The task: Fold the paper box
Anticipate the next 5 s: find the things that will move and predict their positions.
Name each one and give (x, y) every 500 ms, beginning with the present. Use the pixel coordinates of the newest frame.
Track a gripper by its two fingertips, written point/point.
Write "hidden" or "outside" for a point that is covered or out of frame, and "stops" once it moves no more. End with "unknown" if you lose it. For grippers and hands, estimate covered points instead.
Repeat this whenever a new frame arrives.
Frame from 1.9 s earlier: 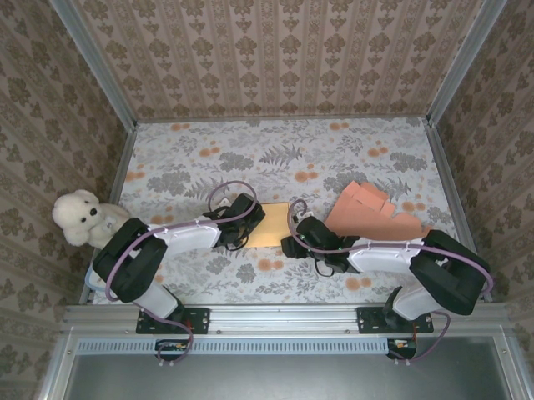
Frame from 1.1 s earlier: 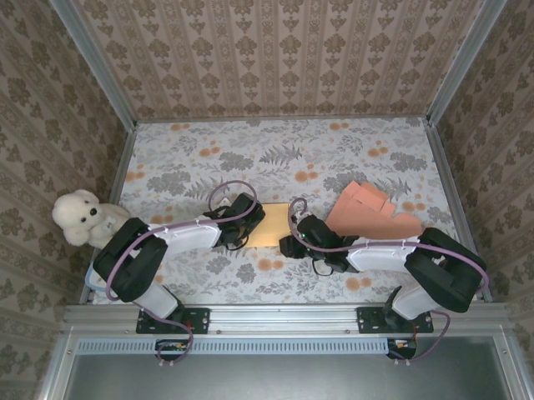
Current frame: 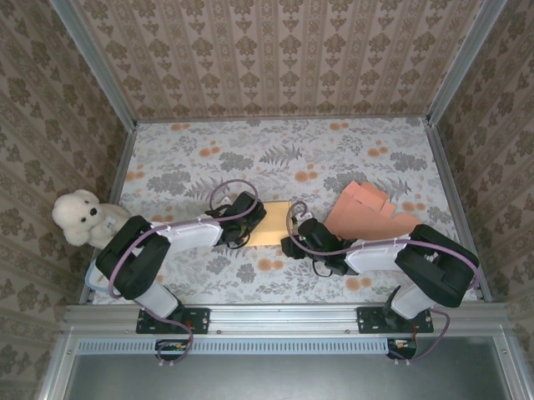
yellow paper box: (268, 223) (269, 222) (269, 222) (270, 221) (271, 221) (269, 224) (266, 228) (262, 233) (260, 235) stops
robot's left gripper: (242, 233)/(257, 215) (243, 232)/(258, 214) (242, 232)/(258, 214) (243, 231)/(259, 214) (244, 228)/(263, 210) (231, 236)/(253, 217) (225, 244)/(248, 225) (227, 241)/(249, 224) (226, 241)/(250, 225) (230, 244)/(254, 229) (232, 248)/(256, 232)
robot's right gripper: (283, 243)/(293, 240) (283, 239)/(293, 236) (285, 240)/(300, 234) (286, 228)/(300, 224) (285, 223)/(297, 221) (283, 225)/(295, 225) (282, 229)/(294, 228) (275, 241)/(287, 239) (277, 229)/(291, 226) (275, 232)/(287, 230) (274, 232)/(286, 231)

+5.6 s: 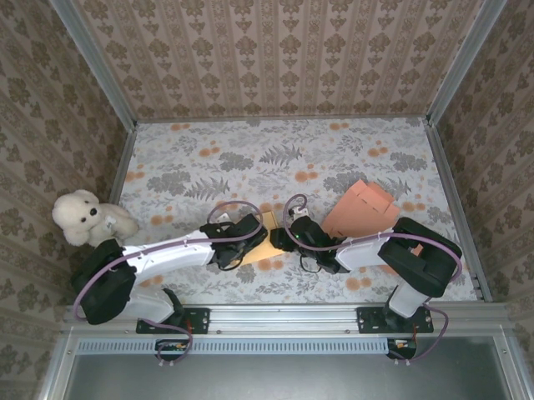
robot's left gripper: (228, 253)/(253, 235) (233, 256)/(256, 239) (233, 257)/(256, 238) (232, 257)/(255, 238) (227, 240)/(250, 222) (222, 234)/(247, 218) (222, 241)/(248, 226) (218, 240)/(245, 227) (220, 244)/(247, 231) (231, 249)/(258, 236) (237, 249)/(262, 233)

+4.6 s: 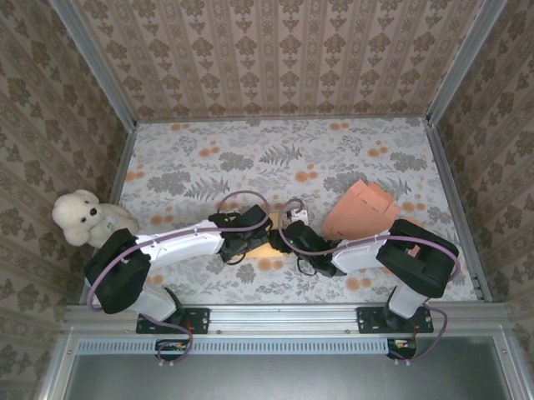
robot's left gripper: (232, 250)/(258, 237) (236, 248)/(262, 232) (215, 257)/(238, 238) (223, 257)/(243, 235) (229, 260)/(250, 238) (231, 258)/(251, 237) (232, 257)/(249, 238) (232, 254)/(249, 235) (233, 251)/(250, 233) stops
robot's right gripper: (272, 233)/(286, 232) (271, 233)/(285, 232) (271, 233)/(284, 232) (271, 233)/(284, 232) (270, 233)/(284, 232) (269, 232)/(282, 232) (270, 233)/(283, 232) (271, 233)/(284, 232) (274, 235)/(288, 234) (280, 237)/(294, 234) (280, 246)/(294, 243)

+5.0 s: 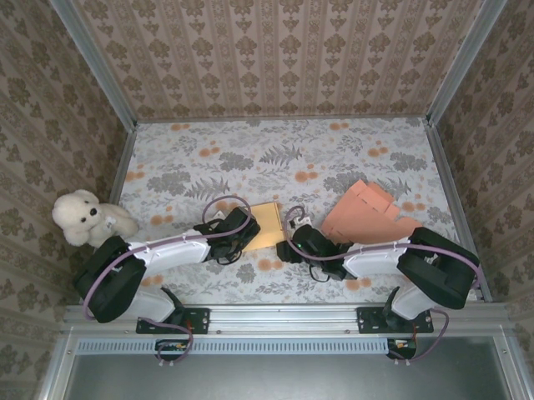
yellow paper box: (259, 227) (259, 227) (259, 227) (259, 227) (259, 227) (257, 225) (255, 223) (256, 216) (257, 212) (255, 219) (252, 228)
robot's left gripper: (234, 247)/(250, 230) (234, 247)/(250, 230) (234, 247)/(250, 229) (234, 247)/(250, 229) (234, 247)/(250, 229) (233, 246)/(249, 228) (233, 243)/(250, 226) (235, 237)/(251, 220) (236, 234)/(252, 217) (235, 242)/(254, 226) (222, 238)/(246, 225)
robot's right gripper: (280, 246)/(294, 242) (275, 238)/(289, 235) (271, 240)/(283, 237) (273, 241)/(284, 239) (274, 242)/(284, 239) (273, 239)/(282, 236) (270, 234)/(282, 230) (268, 228)/(281, 223) (268, 225)/(282, 219) (274, 231)/(289, 225) (282, 232)/(295, 229)

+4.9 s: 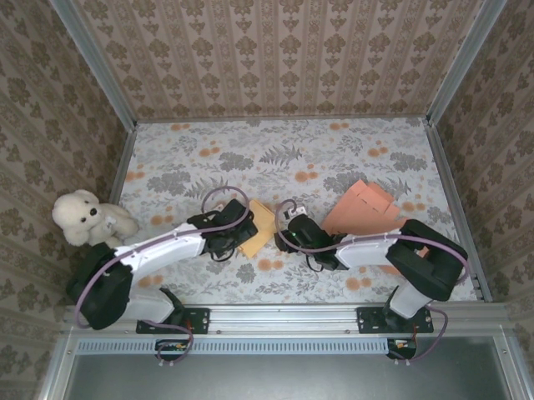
robot's left gripper: (226, 245)/(248, 230) (209, 206)/(232, 199) (233, 200)/(252, 198) (248, 208)/(268, 208) (270, 203)/(288, 202) (233, 201)/(252, 194) (206, 234)/(226, 226) (216, 240)/(236, 234) (228, 242)/(250, 238) (234, 236)/(256, 232) (232, 229)/(252, 222)
robot's right gripper: (279, 235)/(293, 230) (291, 229)/(291, 229) (287, 228)/(287, 228) (284, 227)/(285, 227) (282, 222)/(283, 222) (290, 216)/(290, 216) (274, 247)/(274, 247) (262, 255)/(262, 255) (260, 254)/(260, 254) (266, 250)/(266, 250) (266, 248)/(266, 248)

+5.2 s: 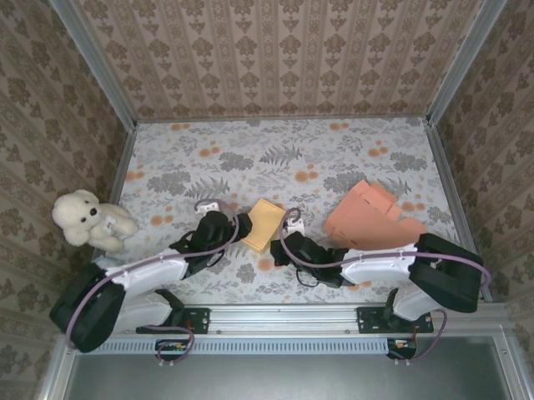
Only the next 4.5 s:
yellow paper box: (262, 225) (260, 226) (263, 224) (261, 209) (258, 193) (239, 173) (232, 171) stops
robot's left gripper: (225, 227)/(245, 219) (222, 239)/(243, 232) (231, 245)/(252, 239) (238, 227)/(255, 218) (235, 190)/(249, 180) (215, 169)/(228, 159) (209, 164)/(223, 154) (200, 161)/(217, 149) (234, 170)/(256, 166) (281, 203)/(302, 205)
robot's right gripper: (273, 243)/(275, 243) (271, 211)/(290, 204) (270, 207)/(287, 200) (273, 207)/(288, 202) (271, 195)/(285, 195) (250, 170)/(263, 171) (242, 170)/(255, 170) (250, 176)/(264, 176) (285, 185)/(303, 183) (342, 224)/(361, 226)

